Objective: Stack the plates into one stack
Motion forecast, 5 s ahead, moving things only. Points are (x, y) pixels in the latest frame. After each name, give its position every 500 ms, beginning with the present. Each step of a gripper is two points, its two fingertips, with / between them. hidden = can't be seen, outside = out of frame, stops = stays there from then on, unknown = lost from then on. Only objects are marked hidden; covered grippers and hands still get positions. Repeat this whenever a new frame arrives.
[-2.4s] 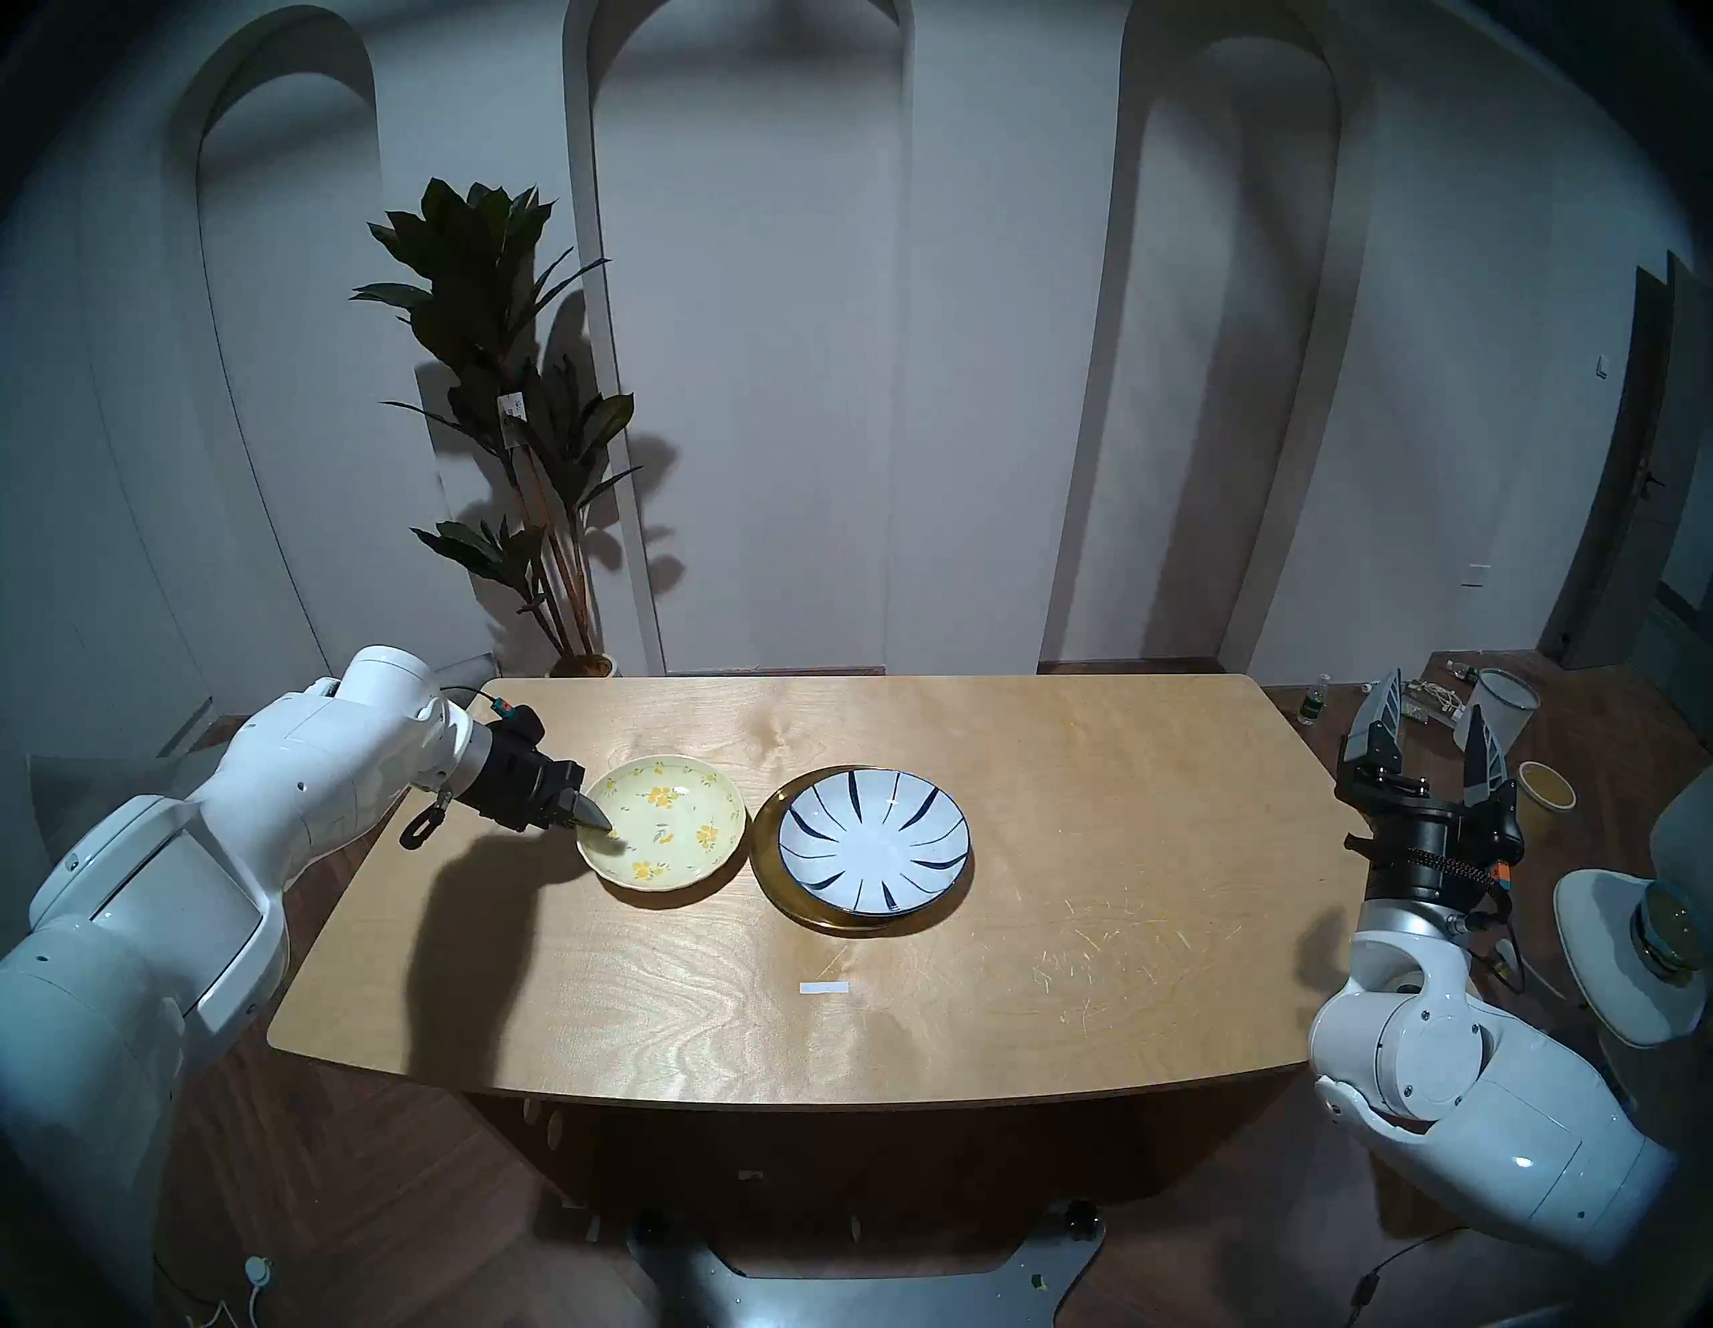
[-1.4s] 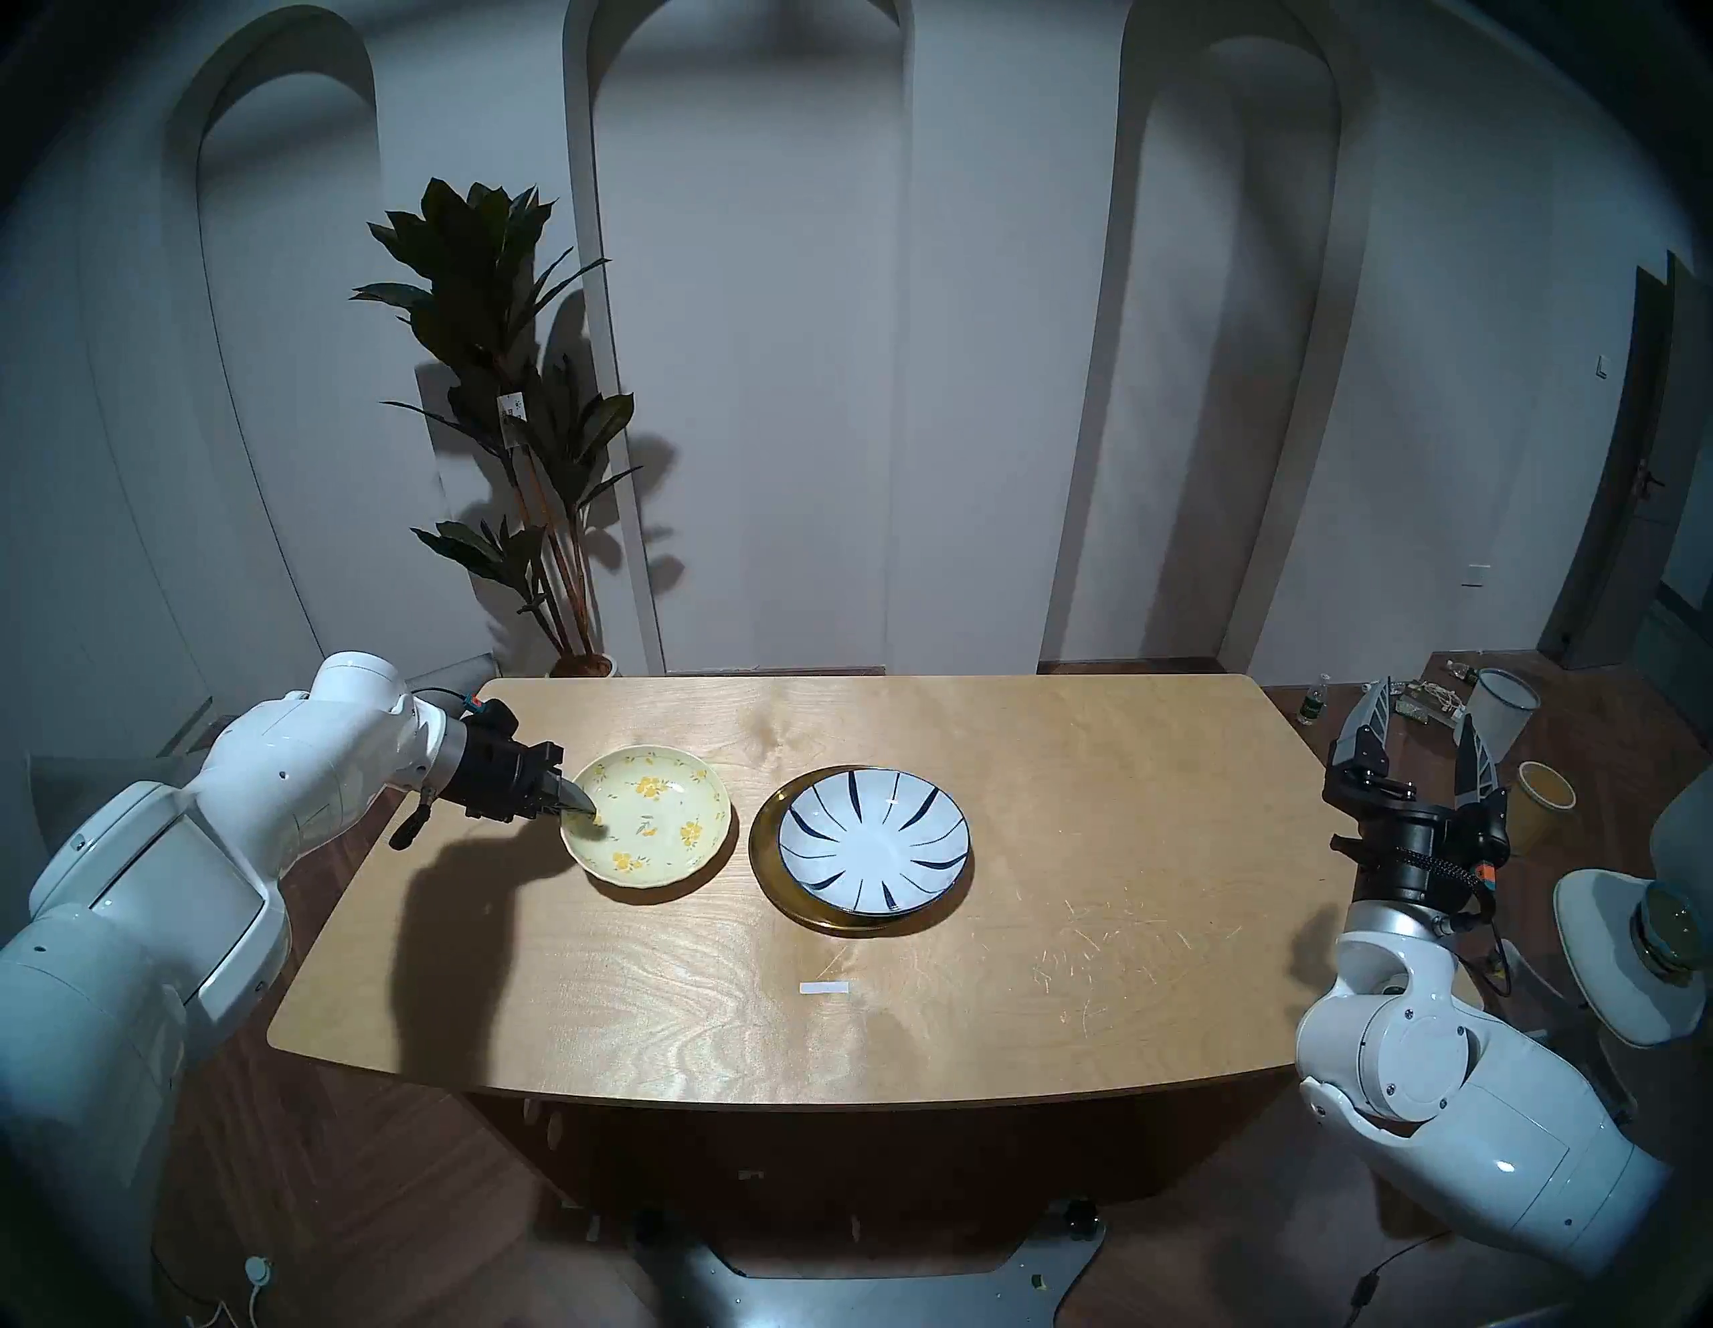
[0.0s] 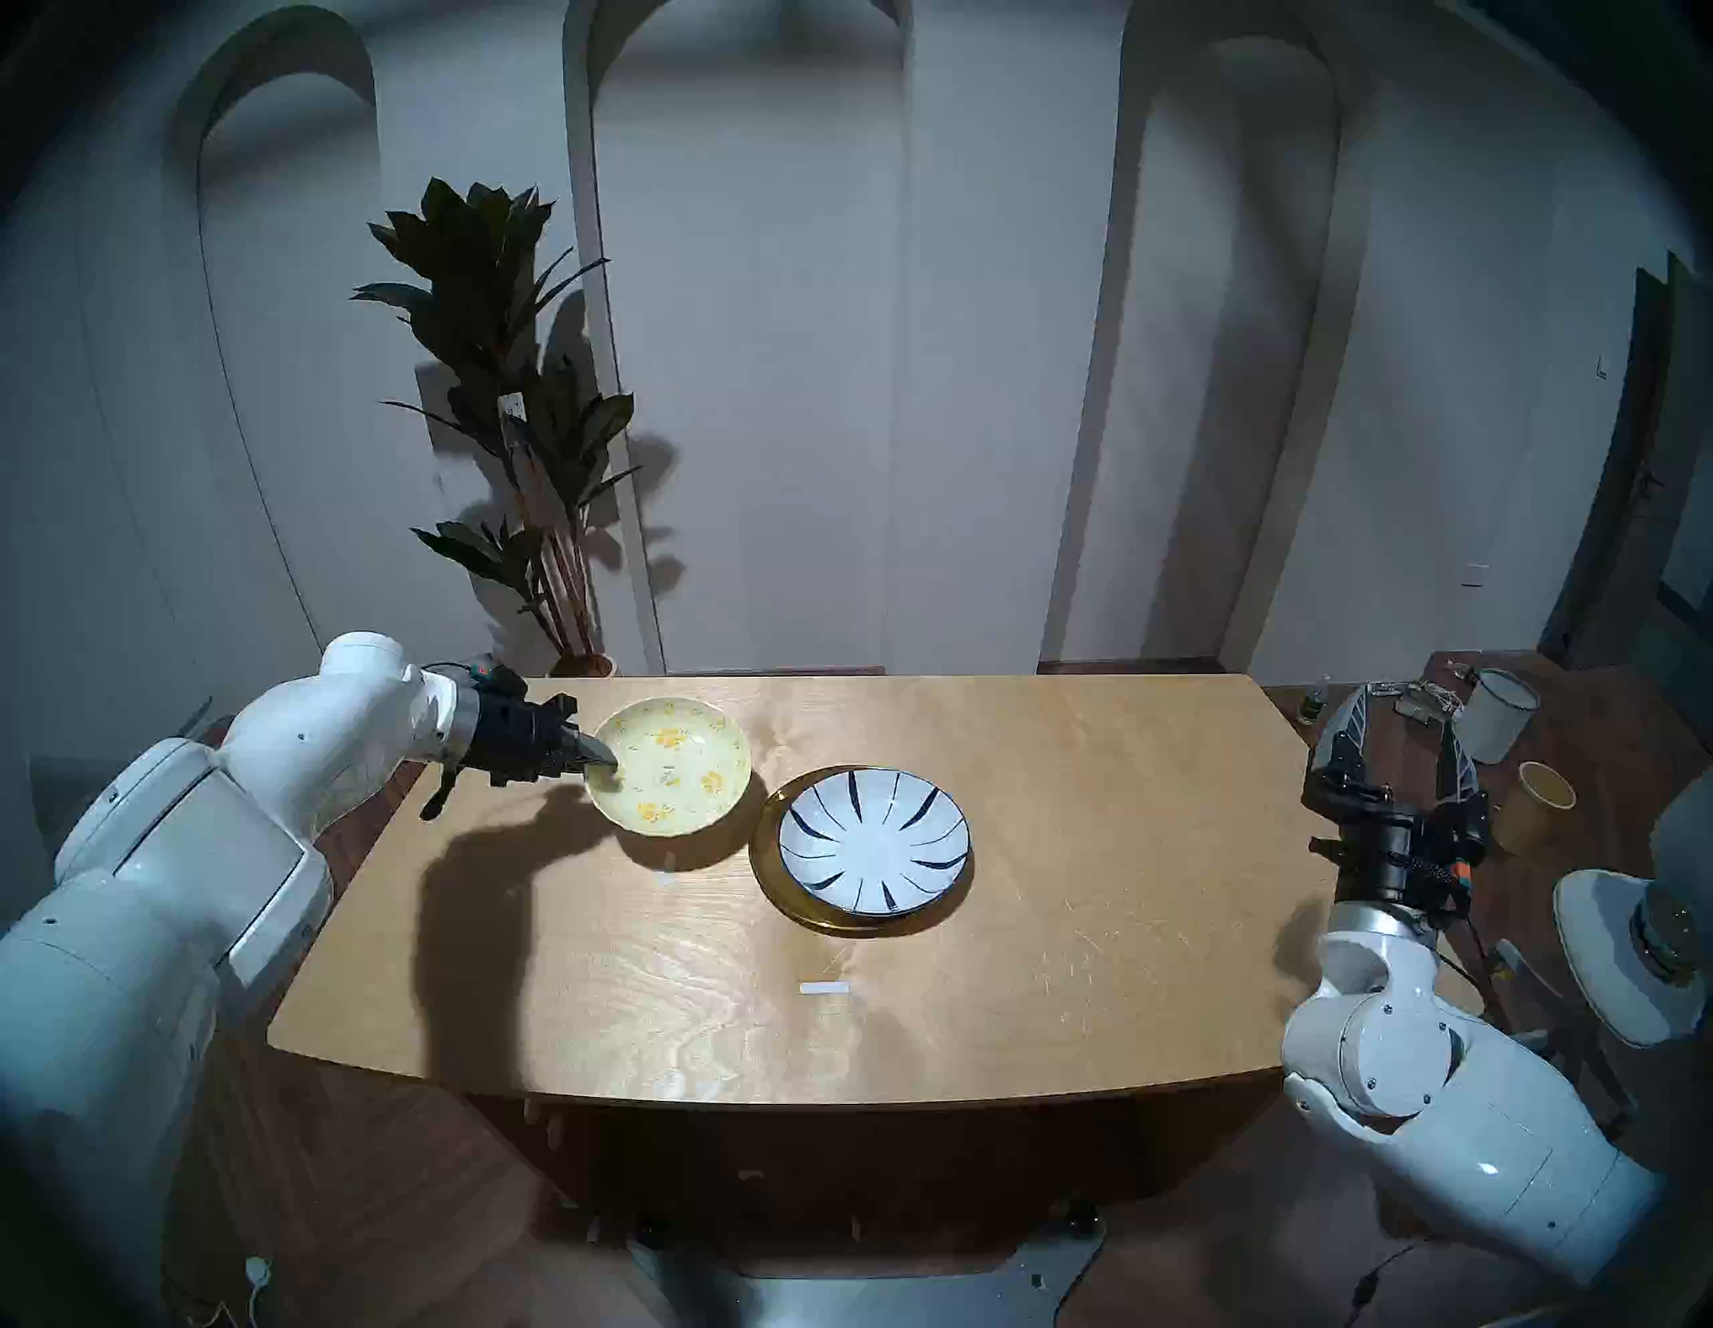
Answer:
yellow floral plate: (667, 766) (684, 761) (691, 764) (691, 760) (704, 752) (747, 760) (795, 779) (854, 793) (905, 814) (942, 817) (953, 819)
robot's left gripper: (603, 768)/(604, 767) (622, 757)/(624, 756) (632, 762)/(633, 761) (628, 753)/(630, 752) (641, 743)/(642, 742) (687, 746)/(688, 745) (735, 758)/(736, 758) (796, 766)/(797, 765) (849, 779)/(850, 779) (886, 777)/(887, 776) (899, 776)/(901, 776)
robot's right gripper: (1432, 716)/(1351, 683) (1422, 716)/(1340, 684) (1426, 723)/(1345, 692) (1451, 732)/(1370, 702) (1465, 738)/(1385, 708) (1469, 736)/(1390, 705) (1473, 736)/(1394, 705) stops

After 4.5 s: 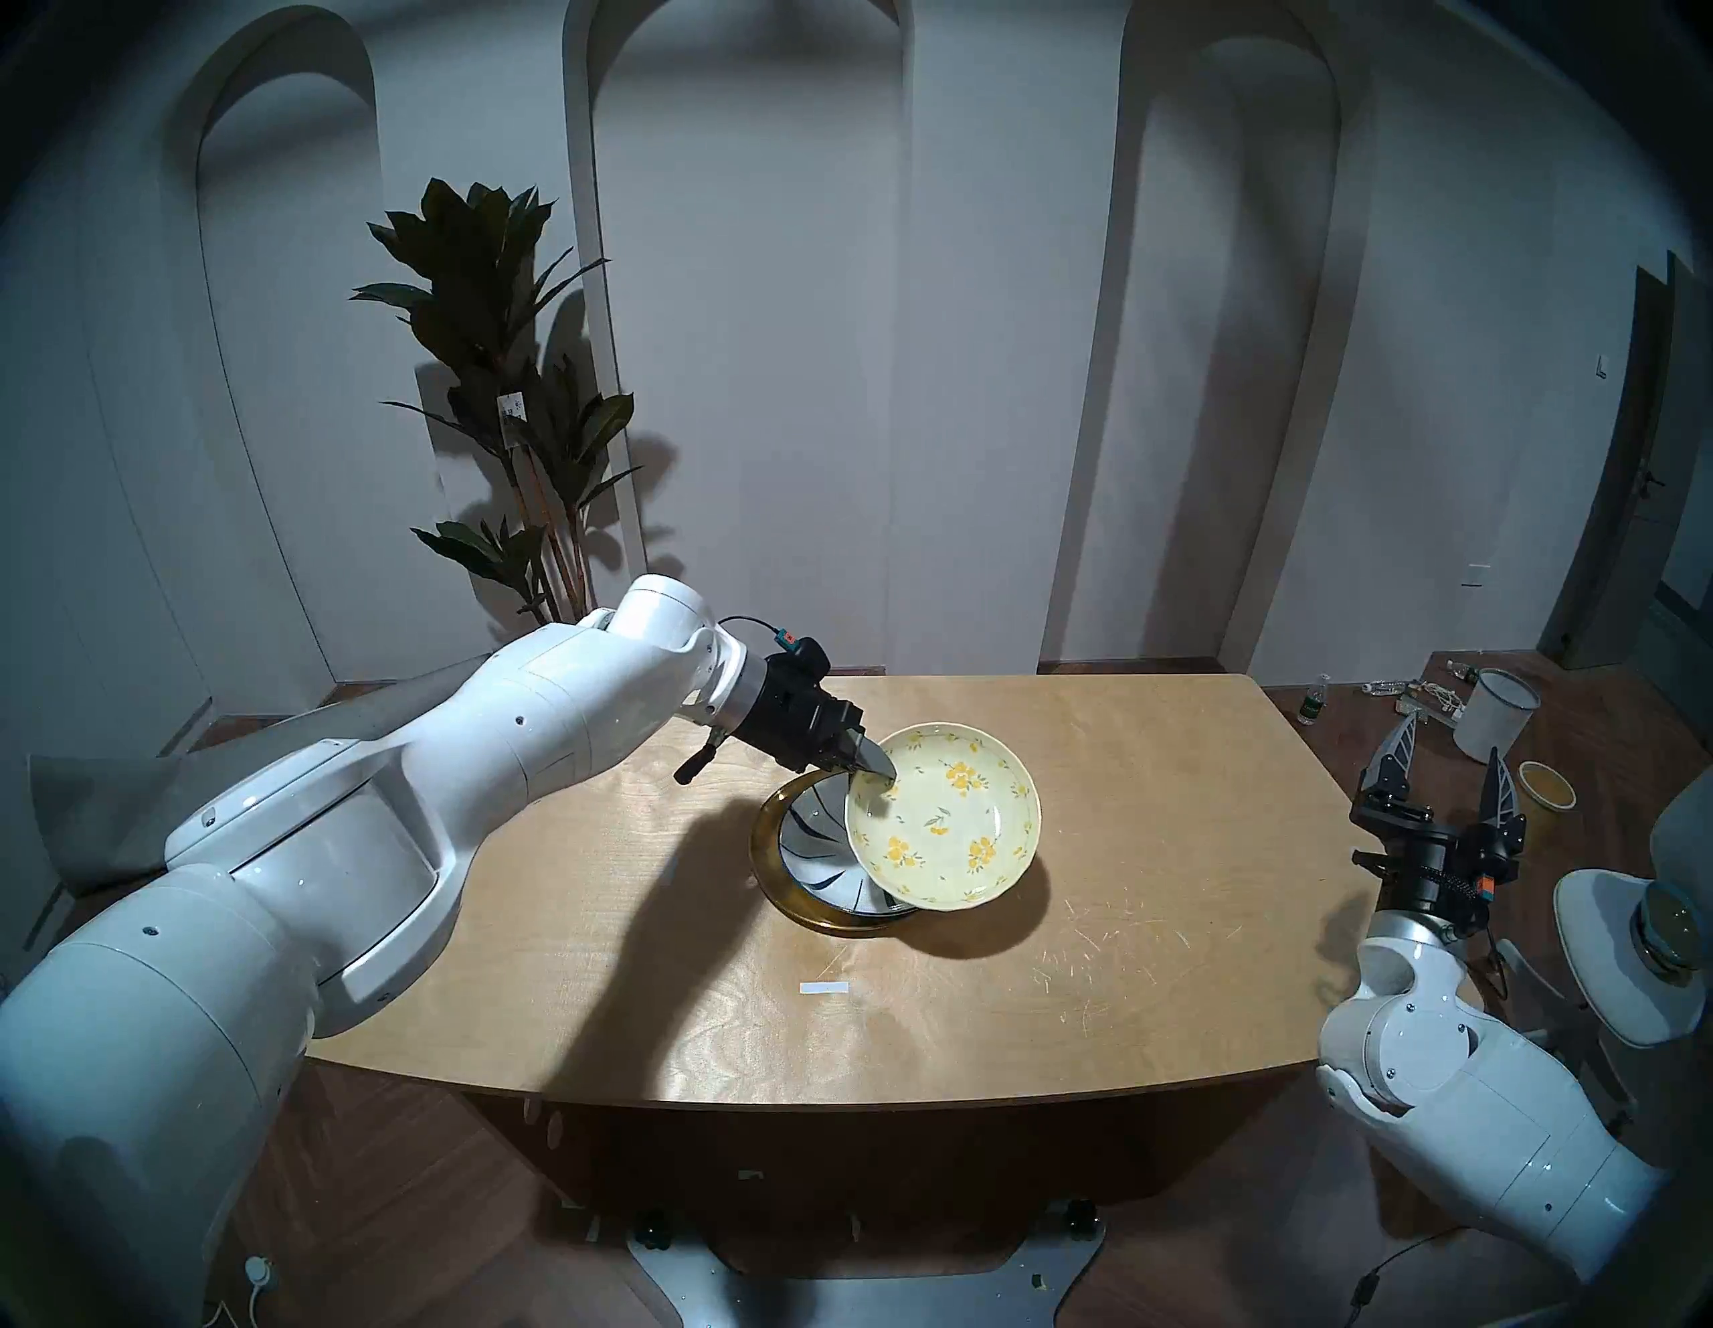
yellow floral plate: (942, 817) (953, 819) (953, 822) (968, 826) (972, 814) (949, 792) (904, 789) (866, 789) (847, 796) (849, 810) (856, 825)
robot's left gripper: (886, 777)/(887, 776) (899, 776)/(901, 776) (900, 777)/(901, 776) (912, 779)/(913, 779) (921, 770)/(923, 770) (899, 750)/(901, 749) (851, 753)/(853, 753) (810, 758)/(811, 758) (784, 774)/(786, 773) (783, 790)/(784, 789) (789, 814)/(790, 813)

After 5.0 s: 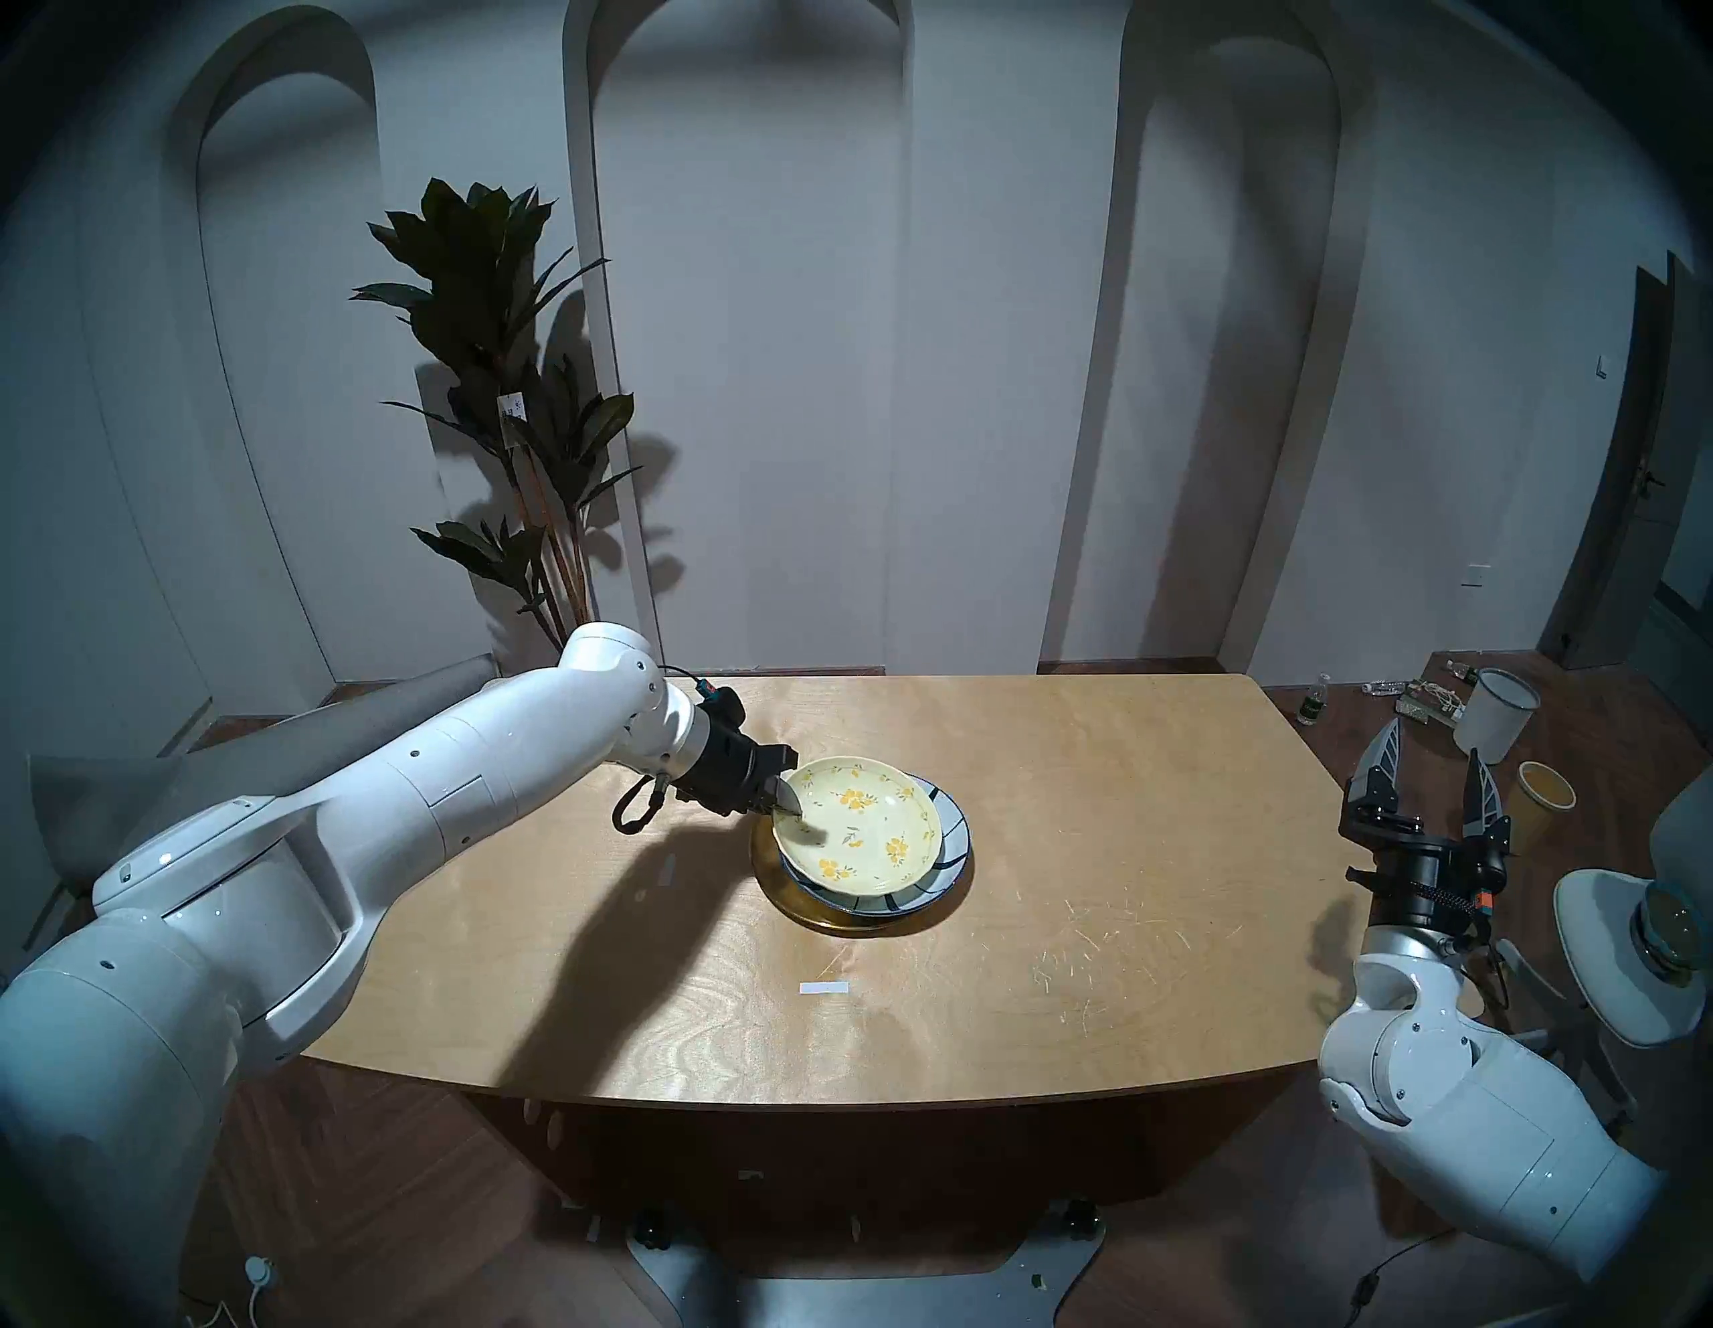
yellow floral plate: (856, 825) (873, 840) (890, 849) (900, 864) (904, 860) (903, 843) (897, 849) (881, 881) (875, 857) (884, 856) (892, 854)
white plate with black stripes: (873, 841) (874, 842) (878, 849) (884, 862) stops
robot's left gripper: (789, 814)/(790, 813) (800, 833)/(802, 833) (818, 836)/(820, 836) (824, 842)/(826, 842) (854, 847)/(856, 846) (862, 819)/(864, 818) (820, 844)/(822, 843) (795, 878)/(797, 876) (794, 866)/(796, 864) (805, 867)/(807, 865) (822, 875)/(823, 874)
robot's right gripper: (1460, 742)/(1385, 714) (1456, 740)/(1380, 713) (1452, 736)/(1376, 710) (1448, 734)/(1372, 708) (1444, 738)/(1367, 712) (1444, 753)/(1369, 726) (1440, 758)/(1366, 731) (1431, 749)/(1355, 724) (1429, 749)/(1354, 725) (1412, 758)/(1338, 734) (1412, 750)/(1338, 726)

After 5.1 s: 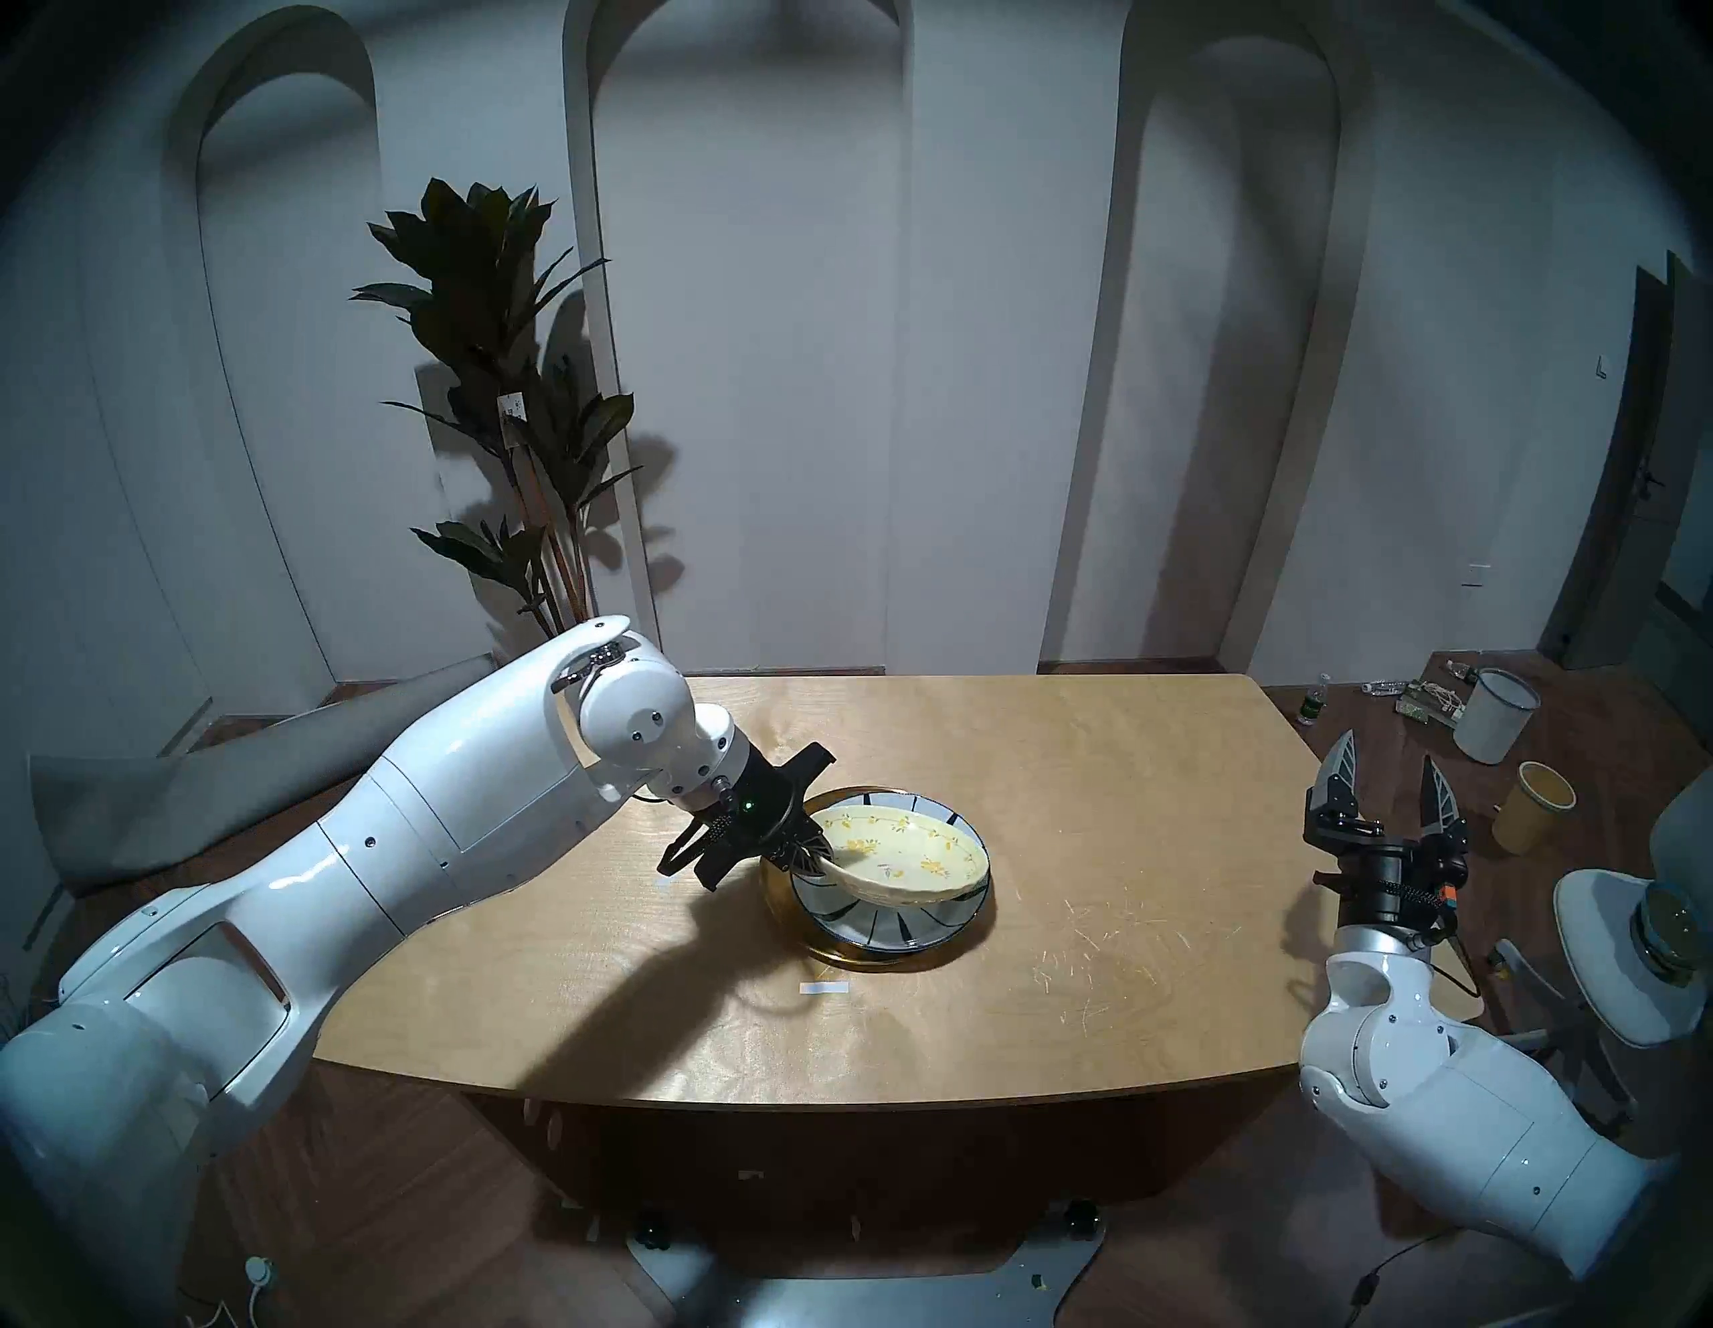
robot's left gripper: (822, 873)/(824, 871) (827, 875)/(828, 873) (822, 883)/(826, 879) (803, 901)/(851, 852) (784, 861)/(839, 805) (692, 752)/(745, 699) (652, 692)/(698, 641) (616, 636)/(662, 589) (555, 594)/(610, 562) (481, 544)/(542, 525) (495, 525)/(559, 520)
robot's right gripper: (1413, 750)/(1339, 726) (1417, 754)/(1343, 730) (1418, 752)/(1343, 728) (1420, 750)/(1346, 726) (1420, 749)/(1346, 726) (1399, 735)/(1324, 715) (1387, 677)/(1311, 654) (1327, 653)/(1253, 632) (1272, 657)/(1200, 638) (1246, 655)/(1176, 636) (1220, 645)/(1148, 631)

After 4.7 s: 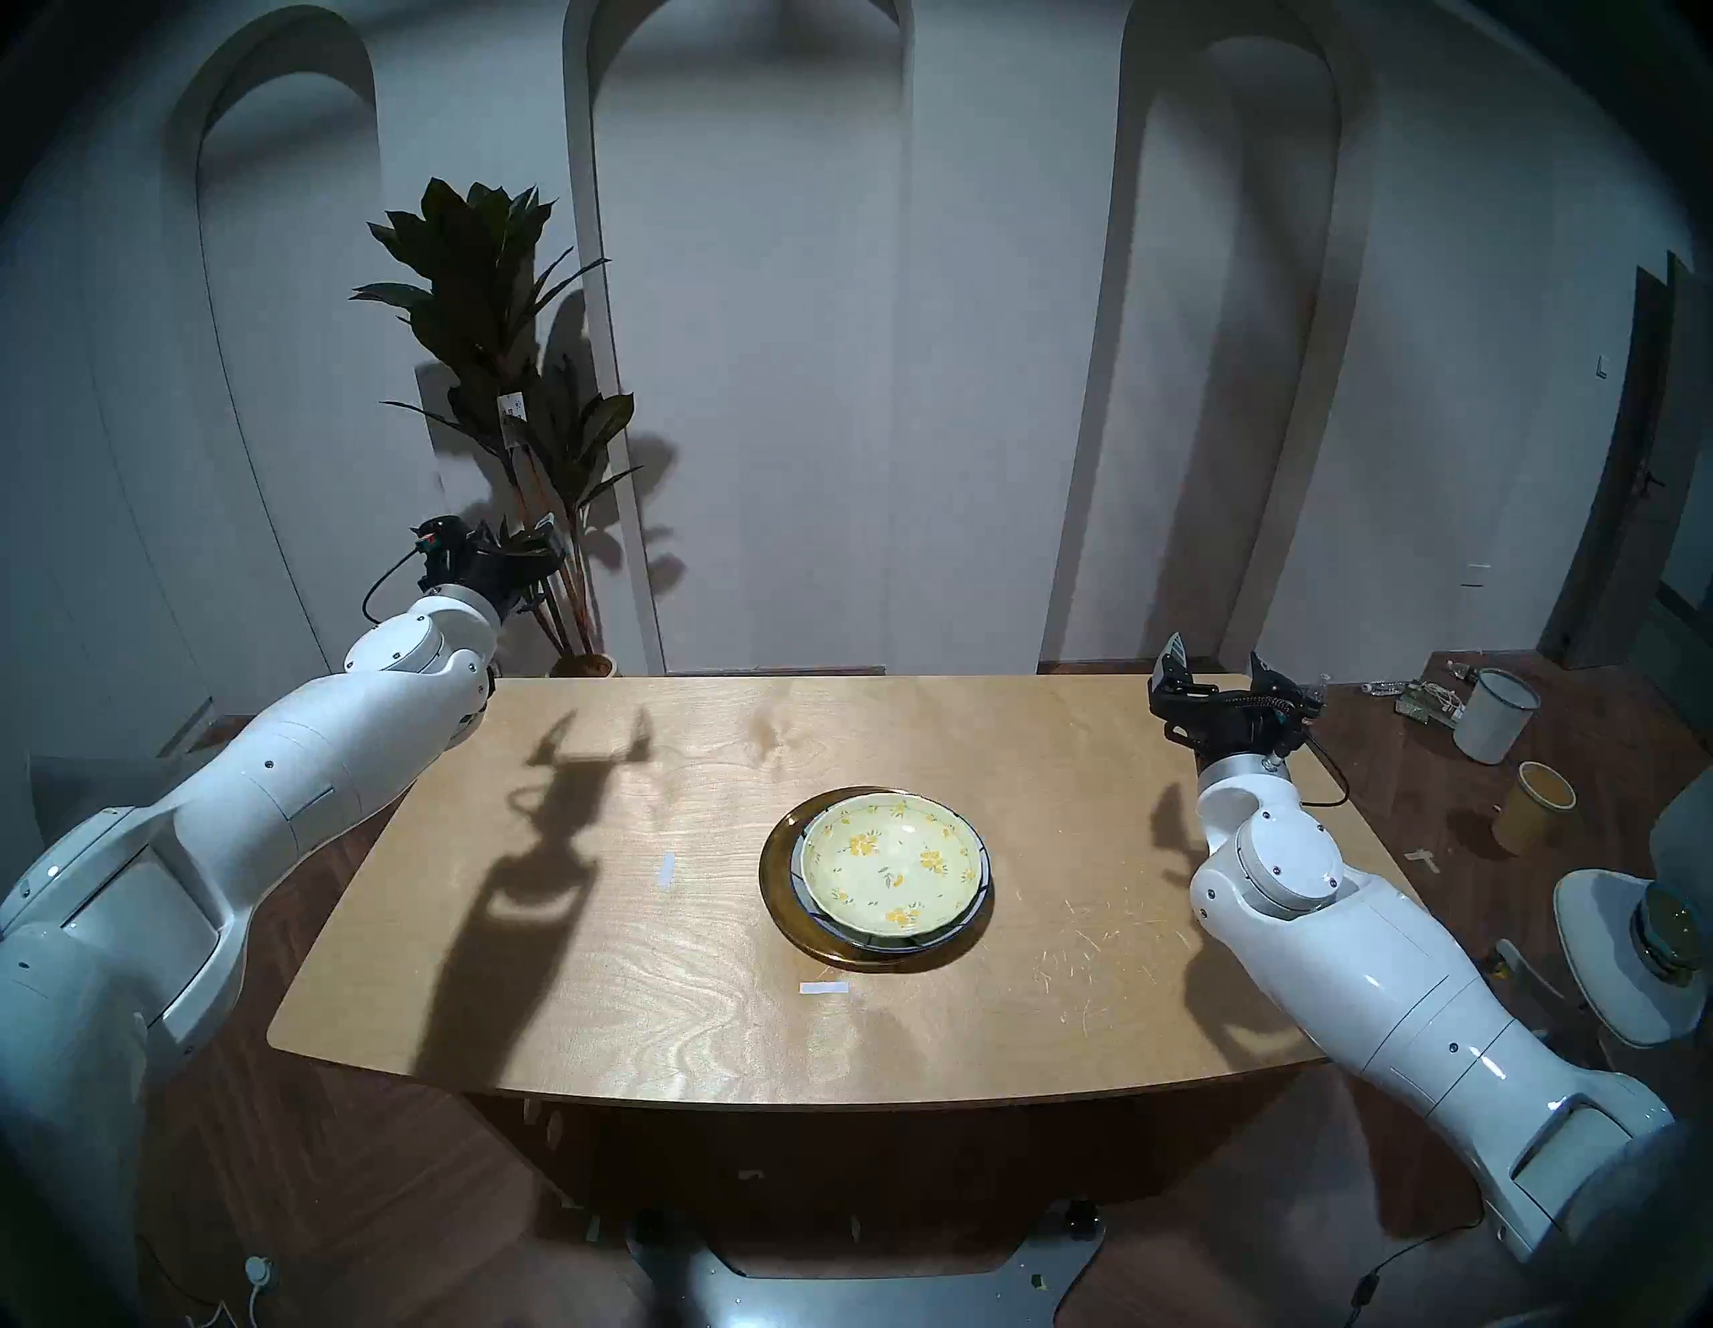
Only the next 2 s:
robot's left gripper: (475, 531)/(537, 517) (497, 529)/(561, 526) (479, 546)/(544, 538) (491, 577)/(556, 570) (497, 616)/(561, 608)
robot's right gripper: (1236, 651)/(1166, 633) (1218, 642)/(1146, 629) (1208, 649)/(1136, 638) (1192, 645)/(1121, 636) (1190, 640)/(1119, 632)

